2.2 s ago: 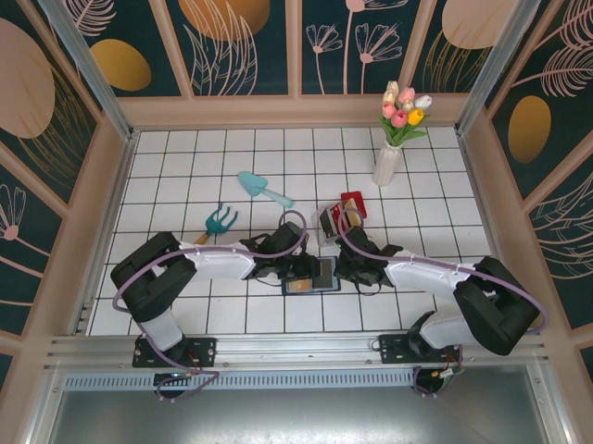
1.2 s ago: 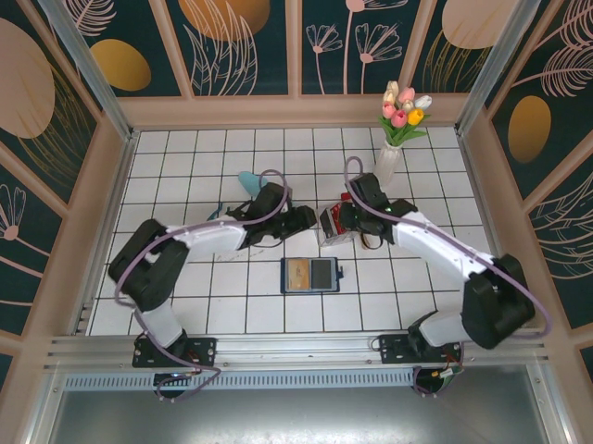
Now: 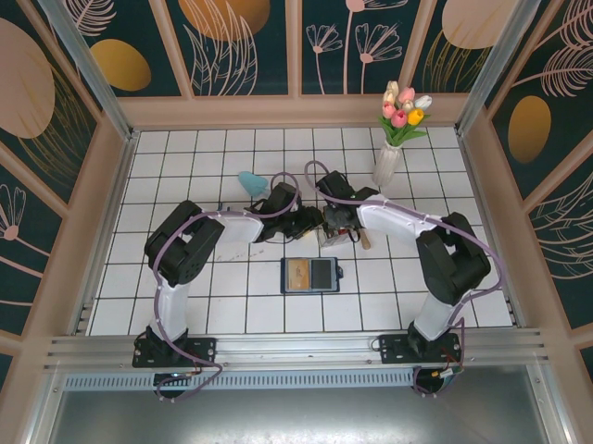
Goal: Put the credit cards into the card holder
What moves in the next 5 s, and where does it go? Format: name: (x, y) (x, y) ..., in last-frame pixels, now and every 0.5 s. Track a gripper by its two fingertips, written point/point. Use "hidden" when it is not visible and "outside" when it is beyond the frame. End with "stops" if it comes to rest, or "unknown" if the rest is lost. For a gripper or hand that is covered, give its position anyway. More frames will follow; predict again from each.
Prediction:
robot's right gripper: (337, 218)/(348, 217) (342, 215)/(351, 213) (344, 214)/(347, 213) (345, 212)/(347, 212) (343, 215)/(350, 213) (341, 218)/(349, 216) (343, 215)/(348, 214) (346, 213)/(348, 213) (349, 211)/(350, 211) (343, 213)/(351, 212) (340, 220)/(350, 218)

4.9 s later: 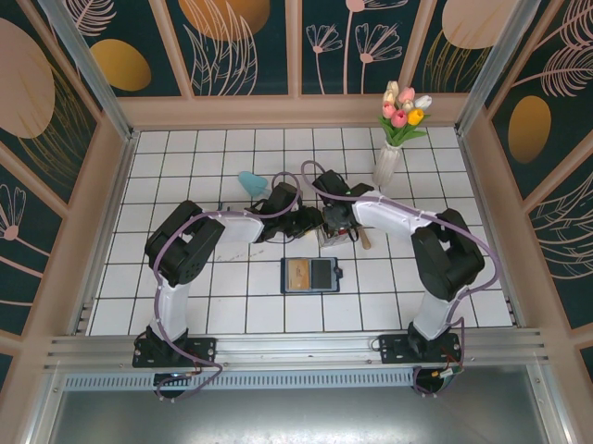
red credit card: hidden hidden hidden hidden hidden (333, 221) (334, 219) (337, 213) (340, 199) (336, 198) (332, 196)
robot's left gripper: (313, 226)/(321, 221) (313, 226)/(321, 221) (313, 226)/(321, 221) (313, 226)/(321, 221) (313, 226)/(321, 221) (313, 226)/(321, 221) (313, 226)/(321, 221) (313, 227)/(322, 221) (301, 216)/(316, 207) (317, 204)/(325, 195) (323, 196)/(324, 195)
robot's right gripper: (339, 220)/(350, 218) (342, 218)/(350, 216) (343, 217)/(350, 215) (344, 216)/(350, 214) (344, 215)/(350, 214) (346, 214)/(351, 213) (348, 212)/(350, 212) (347, 210)/(348, 210) (347, 201)/(347, 201) (338, 198)/(339, 198) (341, 196)/(341, 197)

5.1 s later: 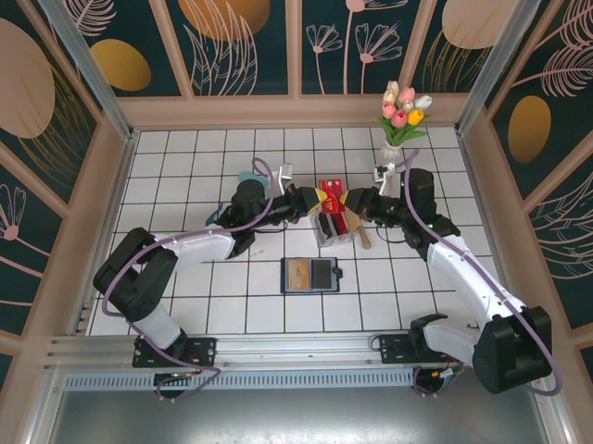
red credit card: (332, 196) (334, 200) (328, 224) (326, 254) (337, 269) (337, 270) (337, 271) (336, 269) (334, 269) (328, 265) (316, 256)
robot's left gripper: (324, 196)/(325, 196) (328, 202)/(329, 201) (301, 218)/(311, 211) (277, 259)/(293, 255) (277, 268)/(292, 264) stops
robot's right gripper: (341, 198)/(343, 199) (341, 201)/(343, 203) (341, 214)/(341, 214) (329, 254)/(329, 254) (344, 261)/(344, 261) (343, 263)/(343, 263) (341, 264)/(342, 264) (341, 260)/(341, 260) (340, 262)/(340, 262) (335, 259)/(336, 259) (320, 254)/(321, 254)

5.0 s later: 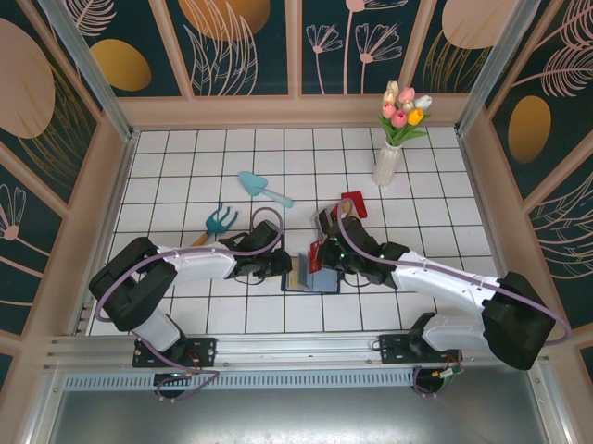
red credit card: (316, 256) (318, 260) (319, 263) (321, 267) (320, 268) (320, 269) (319, 270) (318, 270) (317, 271) stops
robot's right gripper: (320, 254)/(321, 254) (329, 246)/(329, 246) (324, 261)/(325, 261) (327, 266)/(327, 266) (326, 266)/(326, 267) (324, 267)/(324, 267) (326, 265)/(327, 266) (325, 264)/(325, 265) (321, 271)/(321, 271) (320, 273)/(320, 273) (322, 276)/(322, 276)

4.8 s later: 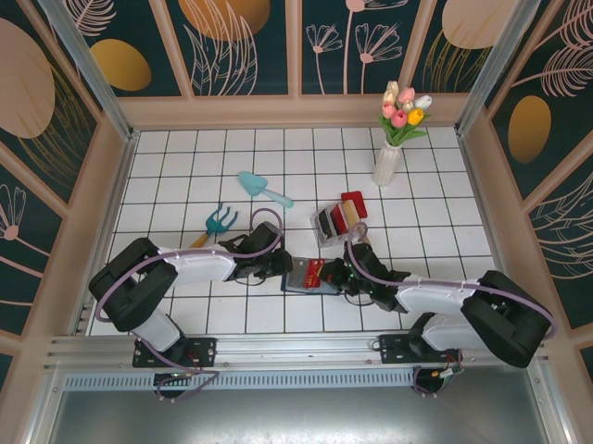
red credit card: (315, 273) (313, 274) (311, 275) (307, 275) (304, 274) stops
robot's left gripper: (282, 268)/(290, 266) (283, 267)/(290, 266) (283, 267)/(290, 266) (284, 267)/(290, 266) (284, 267)/(289, 266) (284, 267)/(289, 266) (284, 267)/(289, 266) (277, 269)/(287, 266) (279, 240)/(292, 234) (286, 238)/(298, 232) (286, 239)/(298, 232)
robot's right gripper: (320, 273)/(320, 273) (321, 276)/(321, 276) (318, 274)/(318, 274) (317, 273)/(318, 273) (308, 270)/(309, 270) (312, 270)/(317, 273) (308, 274)/(309, 274) (314, 245)/(323, 248) (324, 218)/(335, 217) (323, 223)/(334, 220) (328, 218)/(336, 216)

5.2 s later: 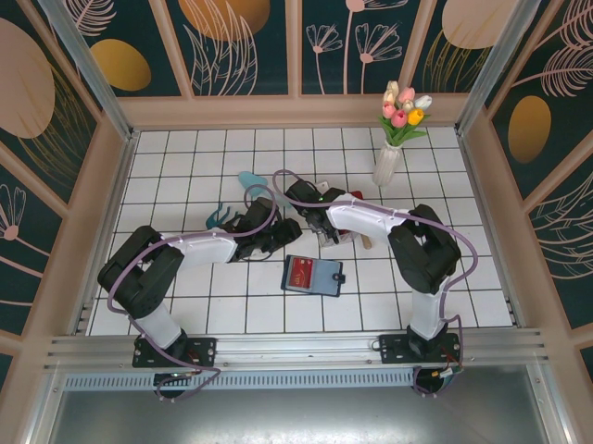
black credit card: hidden hidden (331, 204) (323, 210) (315, 221) (305, 242) (302, 257) (303, 268) stops
robot's left gripper: (286, 239)/(298, 232) (286, 239)/(298, 232) (288, 230)/(300, 222) (310, 213)/(315, 206) (312, 212)/(314, 210) (307, 225)/(307, 225) (297, 259)/(298, 259) (299, 264)/(299, 264) (301, 266)/(302, 266) (303, 268)/(303, 268) (297, 264)/(297, 264)
robot's right gripper: (329, 218)/(336, 216) (332, 215)/(333, 214) (335, 202)/(335, 202) (330, 211)/(330, 211) (328, 211)/(328, 212) (330, 230)/(338, 236) (327, 270)/(349, 274) (336, 274)/(345, 276) stops

